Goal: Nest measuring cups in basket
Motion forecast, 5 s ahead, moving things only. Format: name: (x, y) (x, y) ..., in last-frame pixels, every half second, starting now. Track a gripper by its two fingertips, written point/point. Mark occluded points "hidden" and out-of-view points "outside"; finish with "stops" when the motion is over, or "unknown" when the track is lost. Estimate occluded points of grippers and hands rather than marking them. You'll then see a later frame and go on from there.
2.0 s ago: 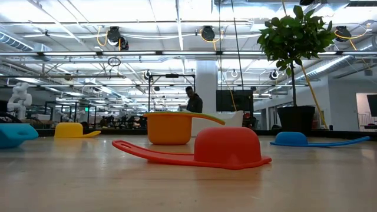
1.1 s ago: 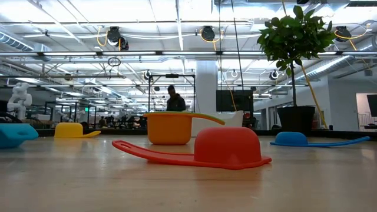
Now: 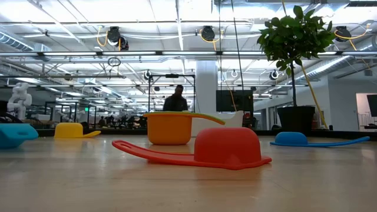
purple measuring cup: hidden hidden hidden hidden hidden (180, 31) (173, 73) (171, 92) (174, 102) (176, 112) (176, 119)
robot's right gripper: outside outside outside outside outside (211, 30)/(211, 29) (199, 74)/(199, 74) (197, 82)/(197, 82) (200, 92)/(199, 89) (205, 92)/(202, 88) (212, 74)/(209, 74)

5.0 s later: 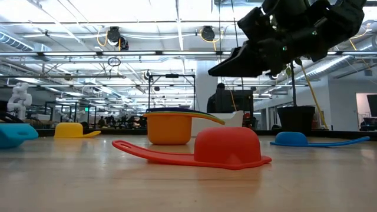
robot's left gripper: outside outside outside outside outside outside outside (131, 55)/(136, 55) (119, 85)/(125, 87) (102, 112)/(108, 117) (91, 120)/(100, 135)
robot's right gripper: (212, 74)/(209, 74) (212, 81)/(210, 85) (202, 107)/(198, 113) (202, 121)/(199, 124) (203, 123)/(201, 125) (203, 119)/(201, 121) (220, 83)/(214, 91) (239, 51)/(232, 64) (264, 58)/(252, 71) (281, 74)/(266, 86) (282, 75)/(267, 87)

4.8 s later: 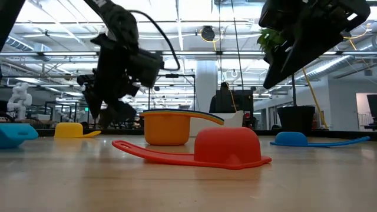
yellow measuring cup: (72, 131) (72, 131) (72, 131) (74, 130) (88, 117) (123, 98) (158, 85) (180, 73) (184, 66) (191, 58) (195, 52)
robot's left gripper: (94, 117)/(103, 128) (89, 123)/(98, 137) (91, 127)/(97, 135) (97, 131)/(98, 132) (104, 106)/(104, 106) (127, 73)/(127, 73) (167, 46)/(167, 46) (174, 34)/(174, 33) (170, 20)/(170, 20) (176, 9)/(176, 9) (176, 3)/(176, 2)
robot's right gripper: (282, 75)/(267, 87) (285, 74)/(269, 87) (285, 74)/(270, 87) (285, 74)/(270, 87) (275, 70)/(260, 82) (247, 62)/(241, 72) (225, 14)/(223, 28) outside/(196, 6) outside/(188, 9) (183, 1)/(185, 15) (176, 25)/(179, 33)

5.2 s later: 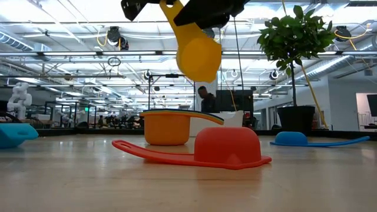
yellow measuring cup: (197, 50) (201, 46) (233, 3) hidden hidden hidden hidden hidden hidden hidden hidden
robot's right gripper: (177, 24)/(179, 30) (181, 20)/(181, 21) outside outside outside outside outside outside outside outside outside

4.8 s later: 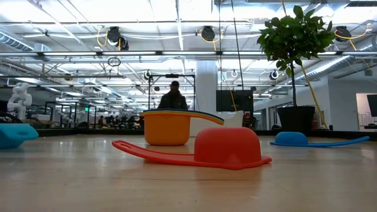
yellow measuring cup: hidden hidden hidden hidden hidden (180, 18) (178, 59) (174, 82) (174, 92) (176, 100) (176, 104)
robot's right gripper: outside outside outside outside outside (228, 16)/(228, 17) (214, 53)/(213, 53) (209, 73)/(209, 73) (208, 81)/(208, 82) (207, 88)/(208, 97) (207, 90)/(208, 103)

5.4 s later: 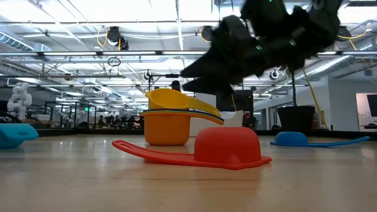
yellow measuring cup: (176, 104) (176, 104) (176, 104) (176, 109) (174, 117) stops
robot's left gripper: outside outside outside outside outside outside outside outside outside (122, 7)/outside (117, 14)/(114, 2)
robot's right gripper: (179, 78)/(181, 89) (171, 81)/(171, 81) (167, 71)/(167, 71) (175, 89)/(175, 89) (172, 101)/(172, 101) (184, 63)/(184, 63) (211, 85)/(208, 89) (207, 119)/(202, 118) (208, 128)/(203, 126) (207, 127)/(205, 126) (213, 106)/(210, 108)

